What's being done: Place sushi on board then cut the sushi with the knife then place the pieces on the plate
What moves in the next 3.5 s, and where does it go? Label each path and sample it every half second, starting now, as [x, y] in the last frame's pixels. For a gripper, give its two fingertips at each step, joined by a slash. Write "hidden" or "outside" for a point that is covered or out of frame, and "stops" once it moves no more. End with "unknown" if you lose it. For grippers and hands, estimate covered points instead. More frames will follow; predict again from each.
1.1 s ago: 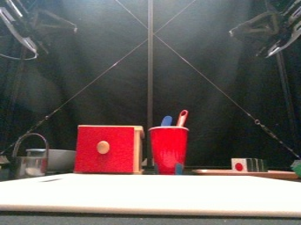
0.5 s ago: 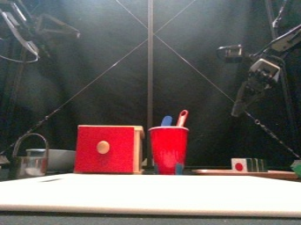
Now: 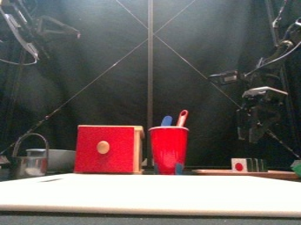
toy sushi roll: [249, 165] [249, 165] [249, 165] [247, 160] [243, 153] [235, 145] [226, 136] [219, 130]
robot's left gripper: [73, 38]/[73, 38] [74, 41]/[74, 41] [74, 40]/[74, 40] [74, 41]/[74, 41] [74, 41]/[74, 41] [75, 43]/[75, 43] [76, 44]/[76, 44] [75, 52]/[75, 52]
robot's right gripper: [246, 141]/[236, 139] [249, 157]/[232, 150] [250, 168]/[231, 160] [254, 174]/[234, 166] [245, 164]/[232, 158] [250, 134]/[231, 131] [220, 130]/[203, 130] [197, 122]/[210, 135]

